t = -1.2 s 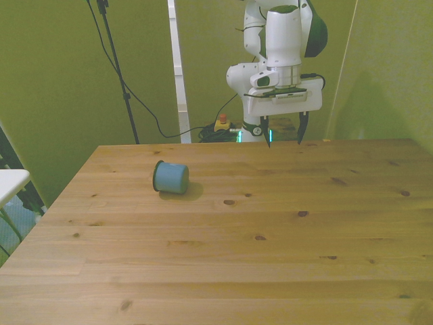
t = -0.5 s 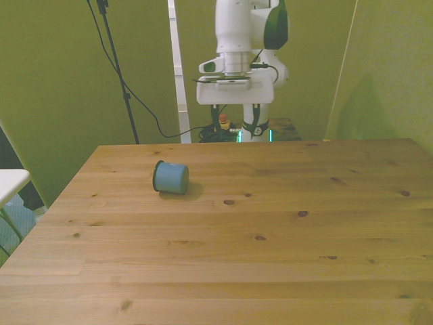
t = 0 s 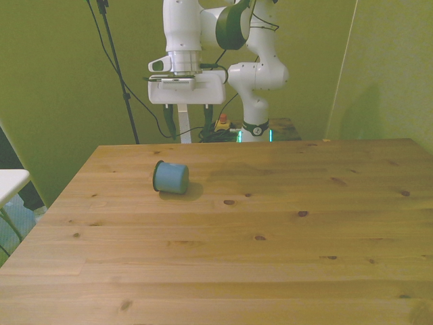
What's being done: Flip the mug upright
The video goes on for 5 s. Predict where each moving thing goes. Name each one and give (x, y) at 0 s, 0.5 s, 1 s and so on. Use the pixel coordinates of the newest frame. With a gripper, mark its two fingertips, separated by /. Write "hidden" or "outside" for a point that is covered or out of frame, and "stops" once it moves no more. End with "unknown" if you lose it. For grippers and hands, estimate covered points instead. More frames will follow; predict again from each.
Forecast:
blue enamel mug: (170, 178) (170, 178) (170, 178) (170, 178) (170, 178) (172, 178) (173, 178) (175, 179) (178, 179) (181, 180) (184, 180)
gripper: (173, 137)/(201, 138) (127, 139)/(153, 141) (125, 153)/(151, 152) (141, 166)/(164, 161) (159, 177)/(180, 167) (173, 174)/(191, 159) (179, 184)/(197, 167) (184, 186)/(200, 167) (193, 189)/(207, 169) (198, 186)/(206, 175) (200, 179)/(203, 175)

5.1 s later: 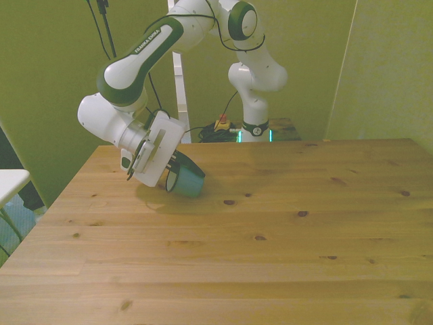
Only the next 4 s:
blue enamel mug: (185, 180) (170, 173) (168, 161) (169, 158) (172, 173) (176, 185) (176, 189) stops
gripper: (199, 179)/(202, 175) (186, 173)/(186, 173) (184, 168)/(184, 168) (189, 168)/(189, 168) (186, 183)/(186, 183) (193, 194)/(193, 194) (192, 195)/(192, 195) (188, 193)/(195, 193) (193, 155)/(215, 155)

